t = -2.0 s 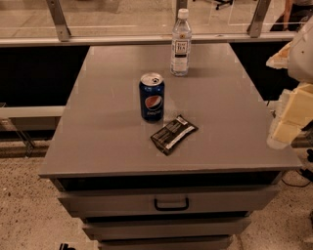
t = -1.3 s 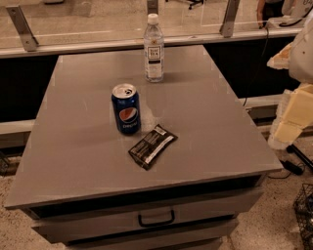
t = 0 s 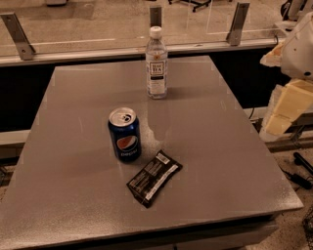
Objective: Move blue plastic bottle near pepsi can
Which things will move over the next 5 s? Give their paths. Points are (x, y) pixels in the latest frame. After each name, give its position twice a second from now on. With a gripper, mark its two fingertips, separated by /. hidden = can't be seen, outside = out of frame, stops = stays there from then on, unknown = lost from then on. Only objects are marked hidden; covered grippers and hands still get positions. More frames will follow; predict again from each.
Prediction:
robot gripper with yellow fingers: (267, 137)/(261, 61) (252, 112)/(254, 44) (241, 95)/(251, 28) (228, 86)/(237, 27) (210, 75)/(224, 20) (202, 72)/(217, 21) (194, 70)/(210, 22) (185, 67)/(202, 23) (174, 66)/(189, 24) (165, 66)/(176, 26) (160, 65)/(165, 33)

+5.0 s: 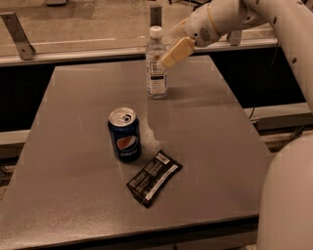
clear plastic tea bottle with white cap: (157, 65) (156, 63) (156, 63) (158, 64) (159, 64) (161, 65) (165, 74) (166, 80) (168, 85) (169, 91) (167, 95)
robot gripper with yellow fingers: (160, 65)/(165, 33) (158, 60)/(159, 44) (158, 61)/(160, 45) (160, 62)/(161, 46) (162, 64)/(163, 47) (165, 67)/(165, 47) (170, 76)/(169, 53) (172, 82)/(171, 58) (174, 87)/(173, 64) (175, 92)/(174, 68) (174, 97)/(172, 73)

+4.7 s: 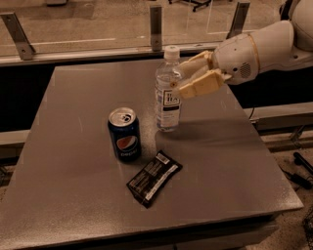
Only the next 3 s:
clear plastic tea bottle with white cap: (169, 92) (166, 97) (164, 101) (162, 102) (163, 105) (164, 108) (162, 108)
robot gripper with yellow fingers: (176, 94)/(174, 70) (173, 98)/(171, 74) (170, 103)/(167, 78) (168, 104)/(165, 79) (169, 112)/(167, 76) (173, 122)/(170, 71) (181, 128)/(174, 66)

